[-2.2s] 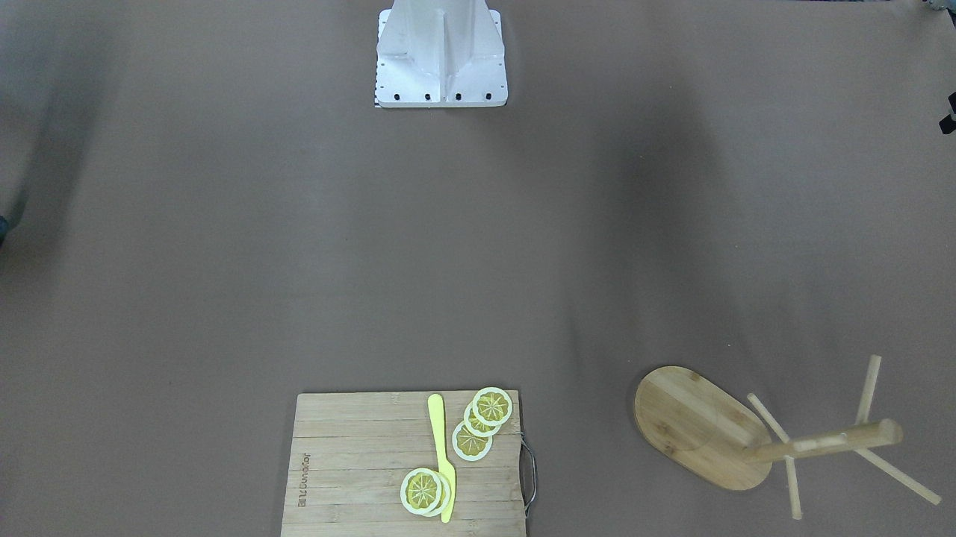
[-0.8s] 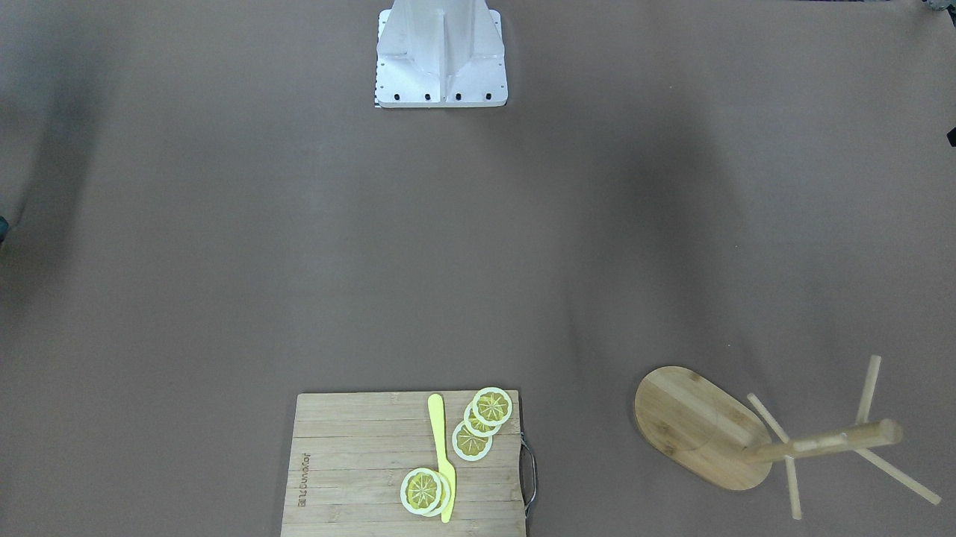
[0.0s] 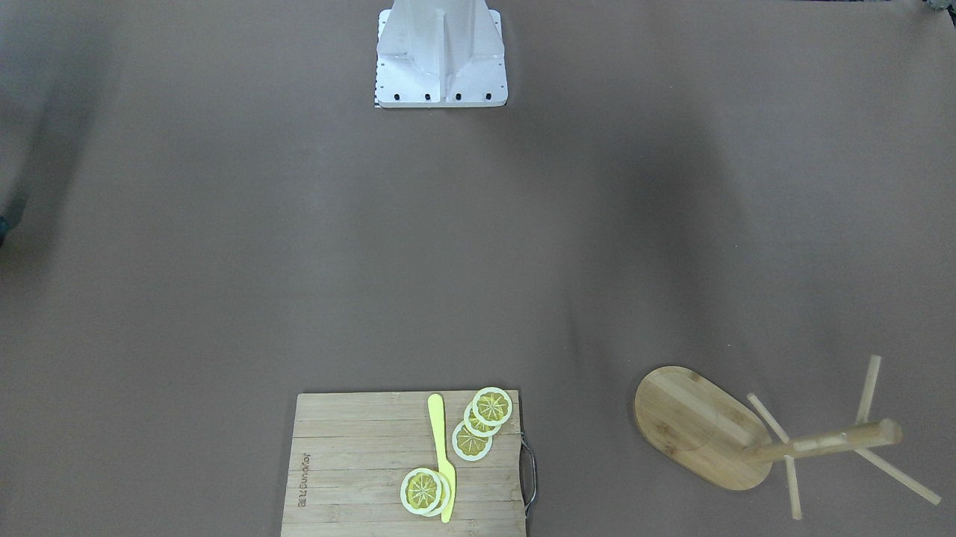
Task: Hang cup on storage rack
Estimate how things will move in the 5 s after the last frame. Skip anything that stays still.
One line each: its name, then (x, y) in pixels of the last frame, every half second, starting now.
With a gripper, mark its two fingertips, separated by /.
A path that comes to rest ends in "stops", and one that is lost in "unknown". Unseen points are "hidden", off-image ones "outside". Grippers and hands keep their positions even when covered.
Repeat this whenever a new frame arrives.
dark teal mug: (0, 228) (0, 228) (0, 228) (0, 228) (1, 237) (3, 246) (24, 267) (66, 285) (183, 277) (301, 269) (383, 264)
robot's right gripper: outside outside outside outside outside outside outside (17, 268)/(15, 267) (154, 264)/(153, 263) (291, 240)/(290, 238) (386, 239)/(385, 237)

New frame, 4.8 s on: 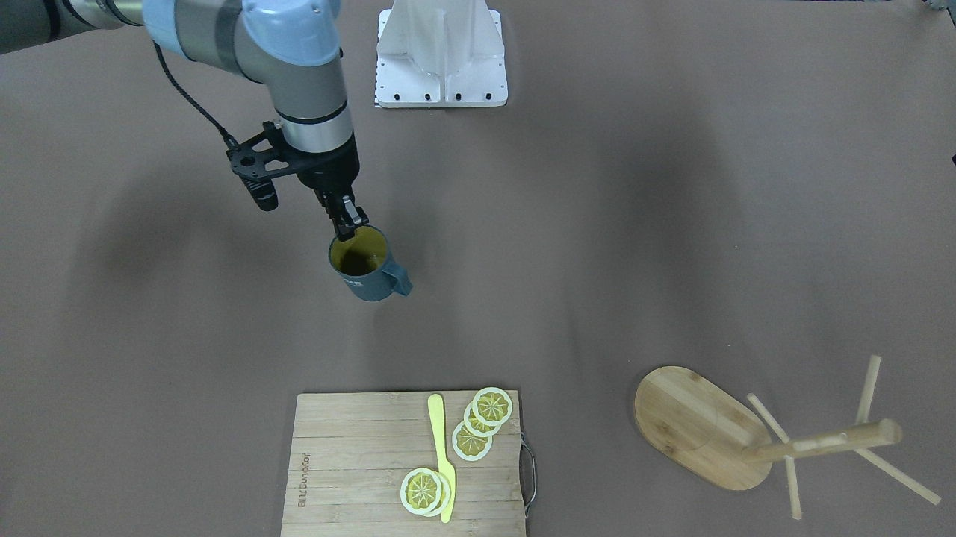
dark teal mug: (367, 264) (405, 265) (442, 265) (469, 265) stops
robot's left gripper: outside outside outside outside outside outside/(937, 175) (930, 218)/(863, 182) (861, 245)/(800, 202) (796, 277)/(739, 231) (704, 293)/(655, 251) (647, 296)/(604, 257)
robot's right gripper: (347, 236)/(346, 234) (423, 244)/(422, 242) (450, 238)/(448, 236) (454, 240)/(450, 236) (459, 254)/(431, 225) (388, 253)/(345, 219) (277, 244)/(226, 215) (112, 245)/(43, 229) outside outside outside

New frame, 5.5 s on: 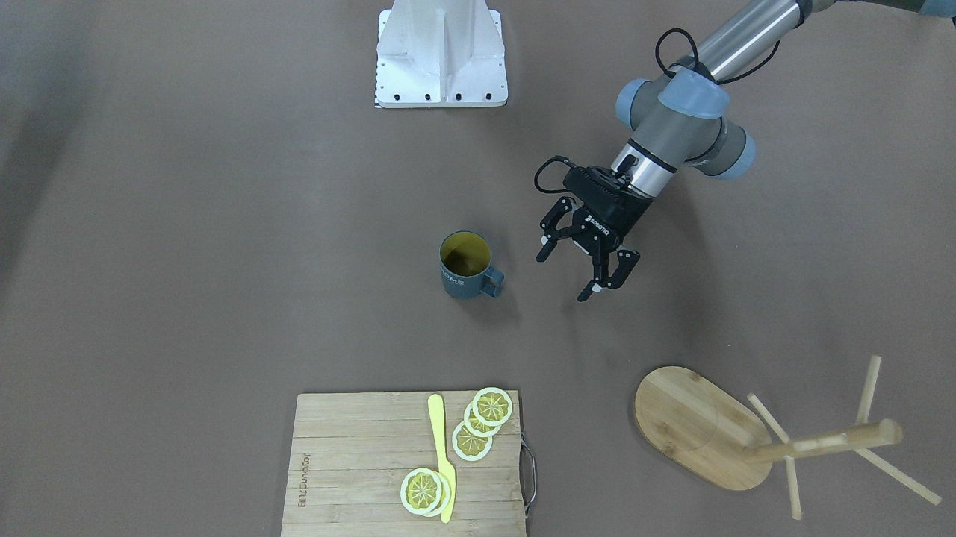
dark teal mug: (469, 265) (469, 265) (469, 265) (469, 265) (468, 265) (463, 265) (459, 265) (456, 264) (453, 264) stops
robot's left gripper: (578, 299)/(540, 263) (561, 294)/(519, 261) (541, 296)/(502, 266) (522, 294)/(500, 276) (510, 290)/(489, 273) (503, 292)/(484, 277) (498, 293)/(481, 279) (496, 294)/(479, 280) (491, 295)/(474, 281) stops

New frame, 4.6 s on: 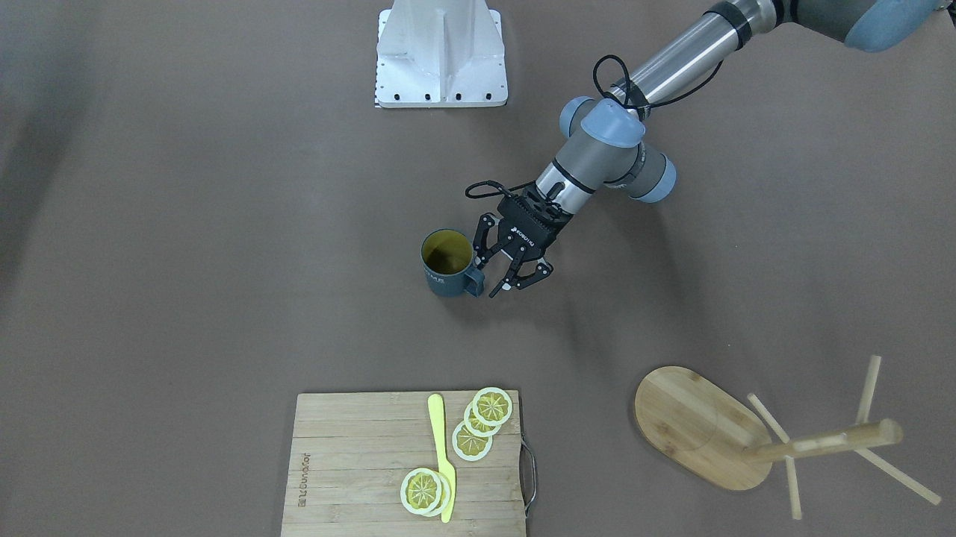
dark teal mug: (450, 263) (447, 259) (445, 255) (445, 257) (449, 263) (452, 269) (545, 340) (646, 414) (677, 421) (709, 427) (736, 433)
robot's left gripper: (489, 295)/(471, 278) (484, 290)/(469, 276) (474, 281)/(472, 280) (470, 280)/(468, 278) (466, 269)/(464, 268) (467, 266)/(466, 265) (518, 314)/(518, 315) (610, 395)/(612, 396) (659, 430)/(661, 431) (670, 409)/(672, 410) (686, 402)/(688, 403)

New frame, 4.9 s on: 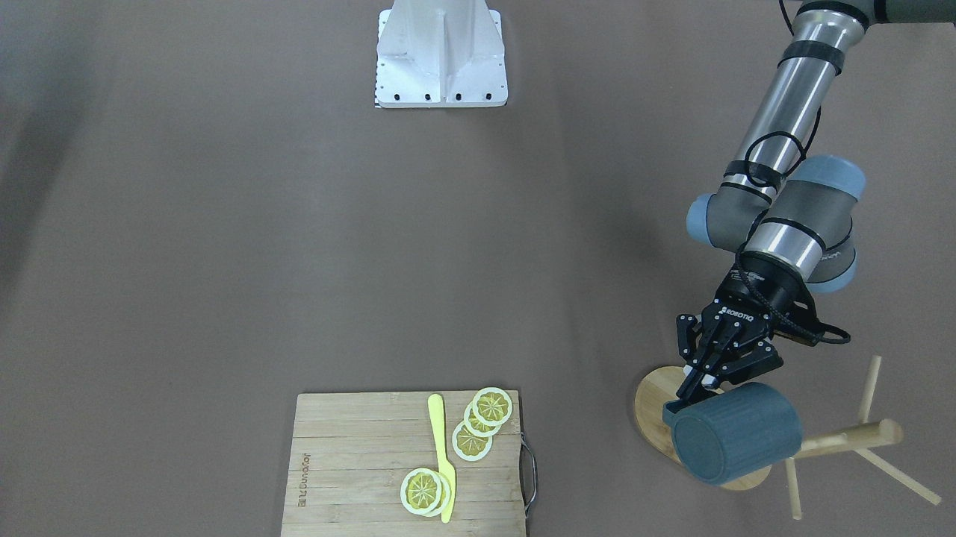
dark teal mug: (735, 433) (744, 433) (753, 433) (761, 432) (769, 432) (776, 432) (779, 438) (783, 443) stops
robot's left gripper: (684, 401)/(686, 403) (689, 403)/(691, 404) (703, 404)/(705, 405) (709, 405)/(711, 406) (717, 401)/(719, 402) (723, 403)/(726, 404) (732, 407)/(735, 409) (726, 405)/(742, 412) (704, 383)/(765, 407) (701, 343)/(770, 365) (694, 282)/(757, 289)

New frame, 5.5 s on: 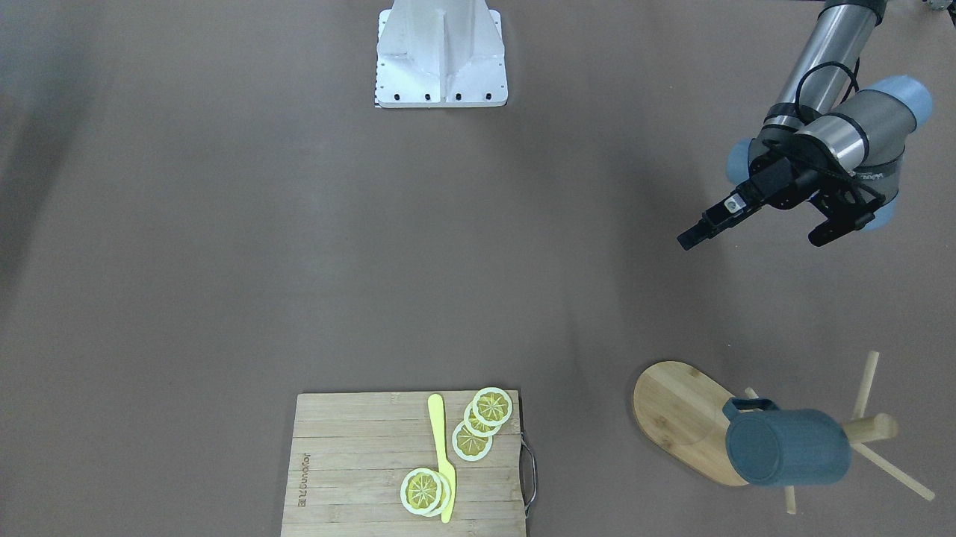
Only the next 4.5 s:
robot's left gripper: (682, 244)/(706, 222) (702, 238)/(694, 202) (780, 259)/(747, 213) (860, 276)/(808, 234) (948, 267)/(880, 232) outside/(911, 230) outside/(938, 217) outside outside/(954, 171) outside/(953, 149)

